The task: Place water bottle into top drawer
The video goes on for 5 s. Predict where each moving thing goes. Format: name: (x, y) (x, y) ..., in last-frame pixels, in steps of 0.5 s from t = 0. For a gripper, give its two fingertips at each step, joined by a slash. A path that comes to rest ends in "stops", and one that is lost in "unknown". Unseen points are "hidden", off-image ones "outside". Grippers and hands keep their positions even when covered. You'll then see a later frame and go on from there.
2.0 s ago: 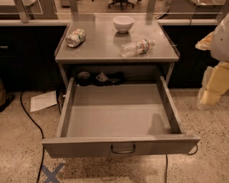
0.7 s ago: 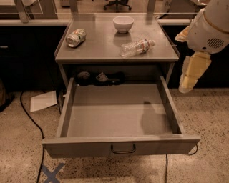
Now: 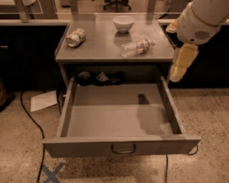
robot gripper: (174, 80)/(166, 30) (165, 65)/(158, 19) (156, 61)/(150, 19) (148, 60)/(143, 23) (143, 60)/(138, 25) (138, 61)/(133, 26) (133, 61)/(128, 28) (131, 63)/(127, 32) (130, 62)/(127, 37) (129, 62)/(127, 41) (128, 59)/(127, 43)

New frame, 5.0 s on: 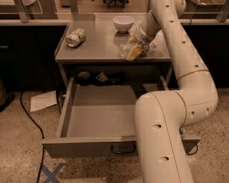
clear plastic water bottle: (137, 49) (133, 43) (135, 36) (138, 31) (131, 49) (124, 68) (122, 72) (121, 84) (118, 100) (117, 113) (118, 119)
robot gripper: (128, 59)/(127, 43) (125, 50)/(126, 35) (126, 43)/(128, 27) (127, 39)/(131, 21) (121, 57)/(123, 39) (113, 75)/(115, 59) (112, 79)/(114, 63) (111, 91)/(113, 75) (108, 107)/(110, 92) (107, 119)/(109, 105) (108, 124)/(110, 110)

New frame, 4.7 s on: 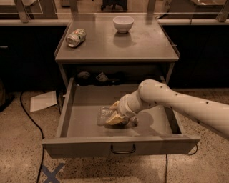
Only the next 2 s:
robot gripper: (107, 123)/(109, 109) (108, 125)/(110, 111) (108, 126)/(110, 111) (108, 127)/(111, 110) (108, 131)/(112, 105)

